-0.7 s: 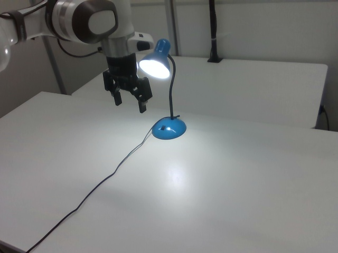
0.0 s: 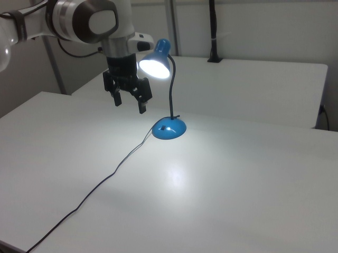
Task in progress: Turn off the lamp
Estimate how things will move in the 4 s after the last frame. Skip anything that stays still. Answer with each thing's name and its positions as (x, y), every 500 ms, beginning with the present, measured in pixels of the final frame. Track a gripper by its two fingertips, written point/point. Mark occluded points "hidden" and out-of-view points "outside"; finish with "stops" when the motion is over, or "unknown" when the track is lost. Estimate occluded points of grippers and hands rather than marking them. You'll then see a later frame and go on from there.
gripper: (143, 112)/(120, 106) (143, 116)/(128, 113) (148, 118)/(148, 118) (160, 117)/(160, 117) (162, 120)/(162, 120) (161, 124)/(161, 124) (162, 127)/(162, 127) (163, 128)/(162, 128) (158, 135)/(158, 135)

